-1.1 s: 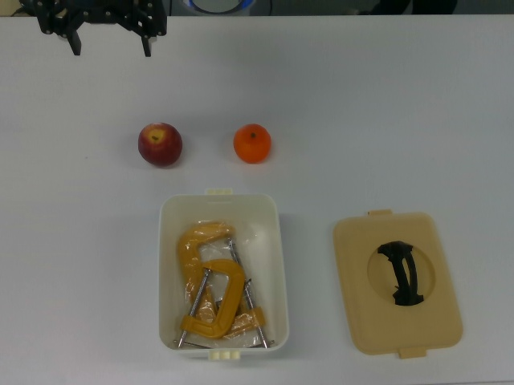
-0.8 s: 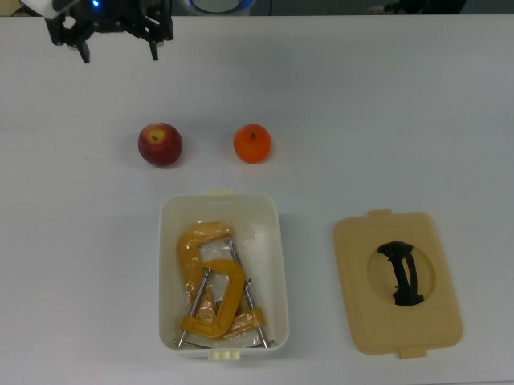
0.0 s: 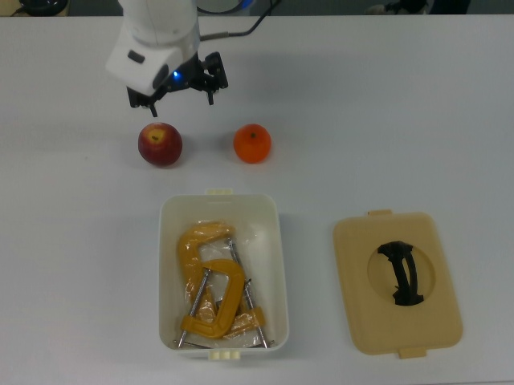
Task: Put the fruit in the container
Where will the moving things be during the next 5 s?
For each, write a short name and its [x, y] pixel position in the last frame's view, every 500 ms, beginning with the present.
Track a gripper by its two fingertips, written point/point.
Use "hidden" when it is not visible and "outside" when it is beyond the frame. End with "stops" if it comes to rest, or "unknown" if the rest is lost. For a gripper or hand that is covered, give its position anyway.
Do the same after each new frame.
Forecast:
red apple: [160, 144] [160, 144] [160, 144] [161, 145] [164, 155] [183, 187] [203, 217] [209, 238] [210, 243] stops
gripper: [145, 111]/[196, 102] [134, 125]/[182, 116] [131, 137]/[176, 128] [130, 146]/[172, 137] [125, 144]/[173, 143] [145, 185]/[197, 193] [153, 203]/[209, 211] [170, 120]/[225, 121] [201, 110]/[248, 103] [214, 129]/[256, 119] [220, 144]/[254, 134]

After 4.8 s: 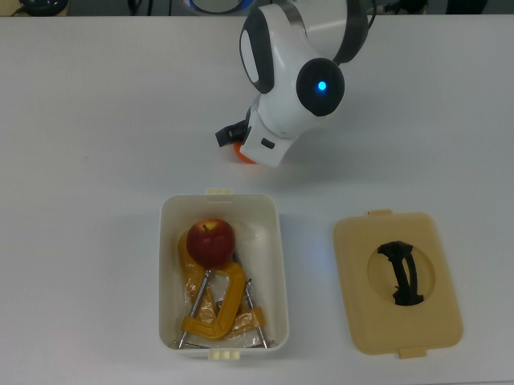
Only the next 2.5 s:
orange: [252, 144] [251, 148] [229, 182] [232, 222] [257, 248] [257, 242]
gripper: [219, 142]/[260, 131] [221, 146]/[253, 138] [198, 152]/[240, 149] [166, 199]/[216, 203] [132, 145]/[189, 154] [97, 58]/[160, 65]

